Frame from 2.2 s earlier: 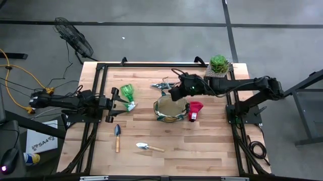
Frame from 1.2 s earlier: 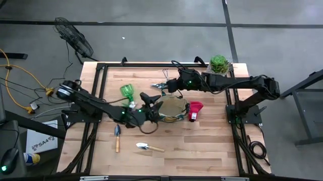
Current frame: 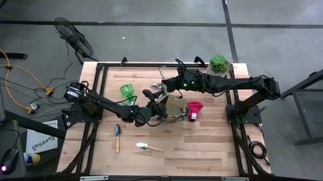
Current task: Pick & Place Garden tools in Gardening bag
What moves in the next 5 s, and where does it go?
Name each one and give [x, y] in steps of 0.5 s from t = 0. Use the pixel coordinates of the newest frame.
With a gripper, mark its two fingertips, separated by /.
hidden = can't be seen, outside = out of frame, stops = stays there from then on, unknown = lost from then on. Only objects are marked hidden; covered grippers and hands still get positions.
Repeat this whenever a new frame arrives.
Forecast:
hand rake with wooden handle: [165, 78] [165, 79] [164, 81] [163, 83] [163, 84] [163, 86] [163, 89] [164, 93] stops
robot's left gripper: [165, 91]/[168, 96] [164, 93]/[169, 99] [164, 97]/[167, 102] [168, 100]/[170, 106] [168, 97]/[170, 103] [168, 94]/[170, 101] [166, 94]/[169, 100] [170, 100]/[171, 107] [170, 99]/[170, 106] stops
robot's right gripper: [162, 81]/[163, 81] [162, 82]/[163, 82] [163, 84]/[164, 83] [162, 87]/[163, 86] [162, 90]/[163, 89] [162, 92]/[163, 91] [164, 94]/[165, 93] [164, 97]/[164, 95] [163, 98]/[164, 97] stops

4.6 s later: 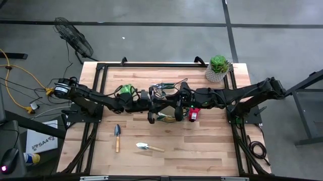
hand rake with wooden handle: [164, 96] [163, 96] [162, 96] [162, 95] [165, 96] [165, 96] [164, 95] [164, 93] [163, 91] stops
robot's left gripper: [170, 101]/[170, 104] [170, 102]/[170, 104] [169, 101]/[169, 103] [168, 99]/[168, 101] [170, 99]/[169, 100] [170, 99]/[169, 100] [170, 99]/[169, 100] [170, 97]/[169, 99] [169, 94]/[168, 96] stops
robot's right gripper: [163, 99]/[163, 97] [162, 101]/[163, 97] [174, 99]/[176, 94] [181, 110]/[183, 105] [178, 113]/[180, 108] [176, 111]/[179, 107] [172, 108]/[175, 103] [172, 107]/[175, 103] [172, 105]/[174, 103] [170, 102]/[172, 99] [174, 100]/[175, 98]

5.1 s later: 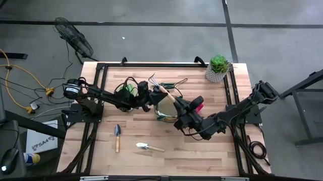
hand rake with wooden handle: [163, 89] [163, 89] [163, 89] [163, 89] [163, 89] [163, 90] [163, 89] [168, 85] [172, 84] [165, 94] [162, 102]
robot's left gripper: [169, 93]/[168, 94] [169, 92]/[168, 94] [169, 92]/[168, 94] [169, 92]/[168, 94] [169, 93]/[168, 94] [169, 94]/[168, 96] [171, 99]/[170, 101] [170, 104]/[168, 107] [150, 98]/[149, 101] [130, 99]/[130, 102] [127, 100]/[127, 104]
robot's right gripper: [174, 101]/[176, 98] [171, 101]/[175, 95] [171, 100]/[174, 96] [172, 99]/[173, 97] [172, 99]/[173, 97] [172, 99]/[173, 97] [173, 98]/[174, 96] [178, 93]/[179, 92] [182, 94]/[184, 92] [169, 109]/[170, 106] [172, 106]/[173, 103]

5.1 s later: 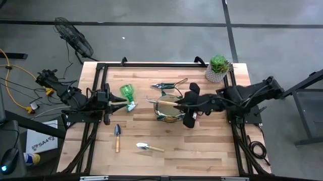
hand rake with wooden handle: [164, 102] [172, 120] [176, 129] [176, 124] [174, 121] [174, 118] [174, 117] [174, 119] [174, 121] [174, 118] [174, 115]
robot's right gripper: [174, 106]/[175, 103] [182, 121]/[182, 119] [185, 130]/[185, 128] [184, 126]/[185, 124] [183, 121]/[183, 119] [183, 121]/[183, 119] [184, 120]/[184, 118] [184, 120]/[184, 117] [185, 123]/[185, 120] [184, 119]/[184, 117] [186, 117]/[186, 115]

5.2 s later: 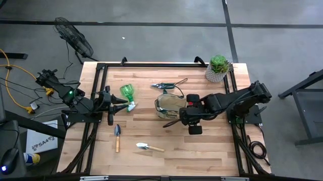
hand rake with wooden handle: [174, 114] [173, 110] [171, 106] [168, 104] [166, 103] [166, 103] [166, 100] [166, 103] stops
green patterned gardening bag: [172, 105] [173, 104] [173, 102] [173, 100] stops
robot's right gripper: [187, 117]/[187, 114] [187, 113]/[187, 111] [186, 110]/[186, 108] [181, 109]/[182, 107] [175, 109]/[176, 106] [171, 104]/[171, 101] [168, 98]/[168, 97] [167, 104]/[167, 104] [167, 102]/[167, 102] [170, 106]/[170, 106] [169, 107]/[169, 107]

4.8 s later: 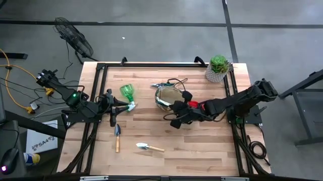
robot's left gripper: [129, 104]/[129, 107] [129, 104]/[129, 107] [129, 104]/[129, 107] [129, 104]/[129, 107] [129, 104]/[129, 107] [129, 104]/[129, 107] [129, 105]/[130, 108] [129, 99]/[130, 102] [132, 88]/[133, 91] [132, 69]/[134, 72] [130, 62]/[132, 64]
robot's right gripper: [169, 106]/[169, 106] [169, 107]/[169, 107] [168, 100]/[168, 100] [169, 98]/[169, 98] [180, 96]/[180, 96] [186, 104]/[186, 104] [190, 111]/[190, 111] [193, 111]/[193, 111] [197, 99]/[197, 99] [194, 81]/[197, 77] [192, 65]/[195, 63]

